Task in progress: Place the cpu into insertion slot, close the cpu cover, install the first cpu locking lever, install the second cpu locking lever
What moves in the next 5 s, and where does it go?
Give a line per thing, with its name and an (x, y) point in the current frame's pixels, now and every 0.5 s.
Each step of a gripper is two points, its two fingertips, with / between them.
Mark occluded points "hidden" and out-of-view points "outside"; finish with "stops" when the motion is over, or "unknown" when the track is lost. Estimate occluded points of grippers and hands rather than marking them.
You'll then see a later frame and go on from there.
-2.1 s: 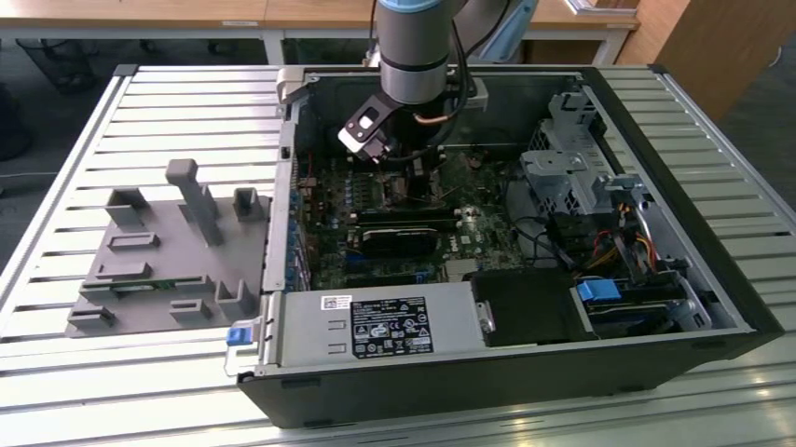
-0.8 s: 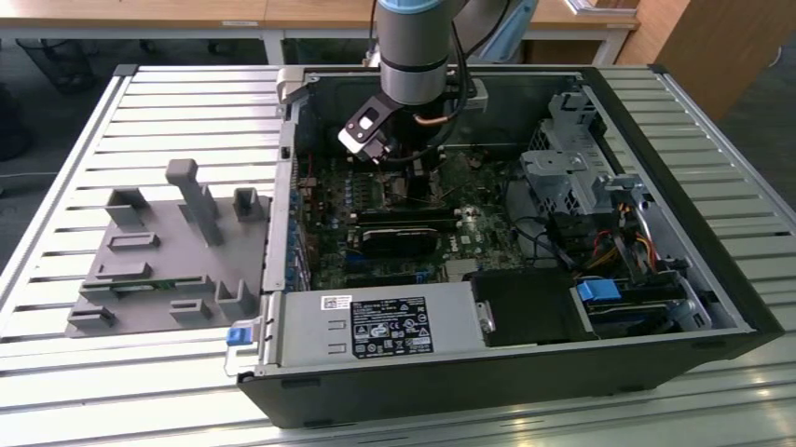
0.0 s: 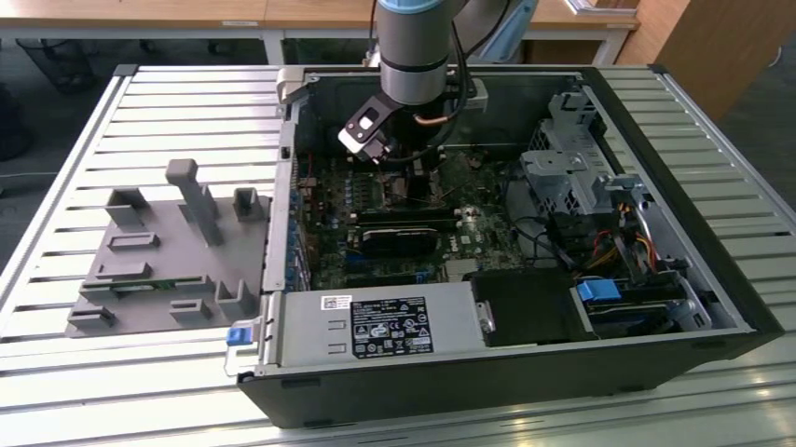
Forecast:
gripper: (412, 212)/(408, 187) (412, 211)/(408, 186) (412, 210)/(408, 184) (412, 207)/(408, 184) (411, 202)/(409, 189) (411, 197)/(410, 193) stops

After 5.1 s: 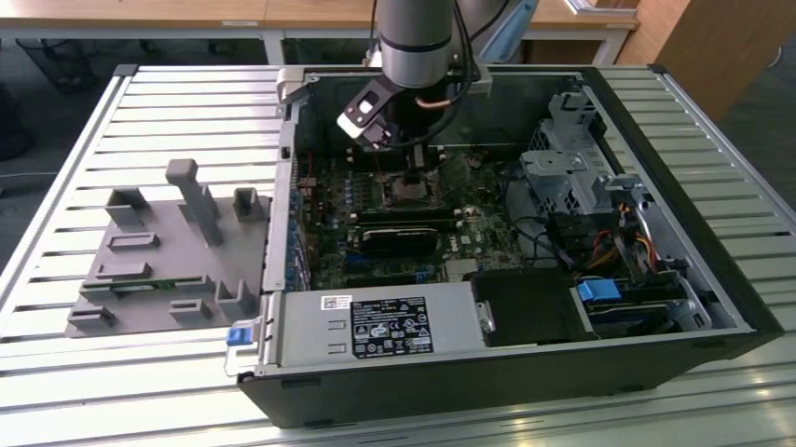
gripper: (411, 191)/(411, 191) (411, 189)/(411, 189) (411, 187)/(411, 186) (412, 183)/(412, 183) (412, 179)/(412, 178) (412, 176)/(412, 176) (412, 177)/(412, 177) (415, 177)/(415, 176) (417, 173)/(417, 173) (418, 169)/(418, 168) (422, 168)/(422, 168)

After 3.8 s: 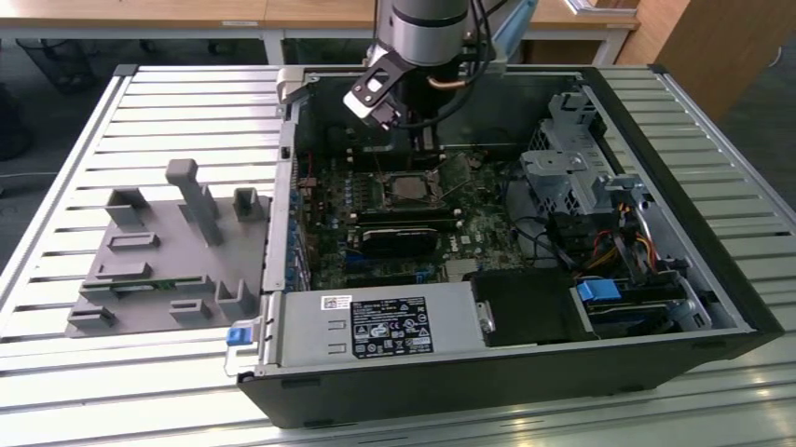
gripper: (417, 176)/(416, 175) (418, 170)/(418, 170) (420, 168)/(420, 168) (424, 168)/(424, 168) (429, 168)/(429, 168) (435, 168)/(435, 167) (439, 167)/(439, 167) (443, 167)/(443, 167) (445, 167)/(445, 167) (450, 168)/(450, 167) (455, 168)/(455, 167)

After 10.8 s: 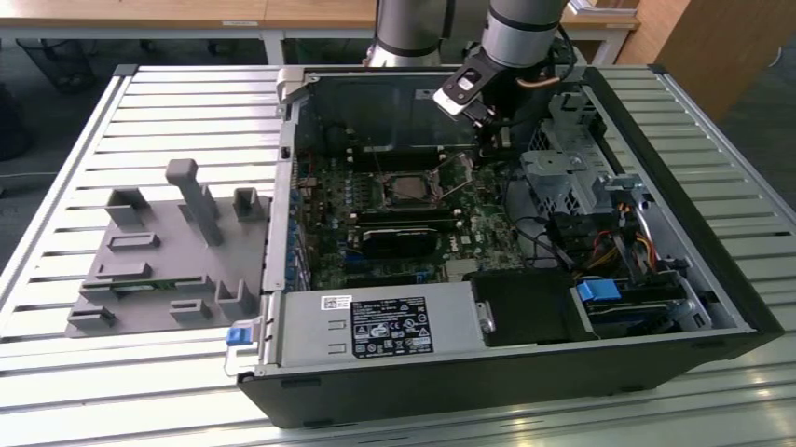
gripper: (479, 172)/(479, 171) (480, 172)/(480, 171) (481, 172)/(480, 172) (480, 174)/(480, 173) (477, 174)/(477, 174) (472, 174)/(472, 174) (470, 173)/(470, 173) (466, 173)/(466, 173) (460, 173)/(460, 173) (455, 174)/(455, 173) (450, 174)/(450, 174)

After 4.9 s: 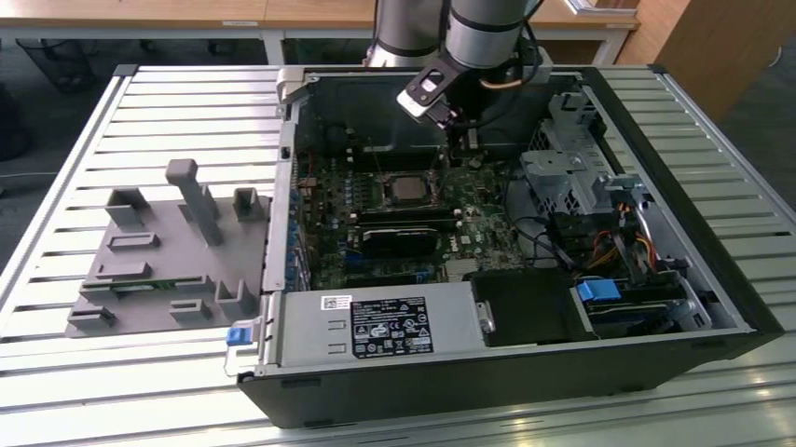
metal cpu socket cover: (440, 168) (438, 168) (436, 168) (434, 168) (431, 168) (429, 168) (427, 169) (425, 170) (422, 171) (418, 173) (415, 176)
gripper: (451, 174)/(451, 174) (448, 175)/(448, 174) (446, 175)/(446, 175) (443, 176)/(443, 176) (439, 177)/(439, 176) (435, 177)/(435, 177) (431, 178)/(431, 178) (428, 181)/(428, 180) (423, 183)/(423, 183) (417, 185)/(417, 184) (411, 185)/(411, 185)

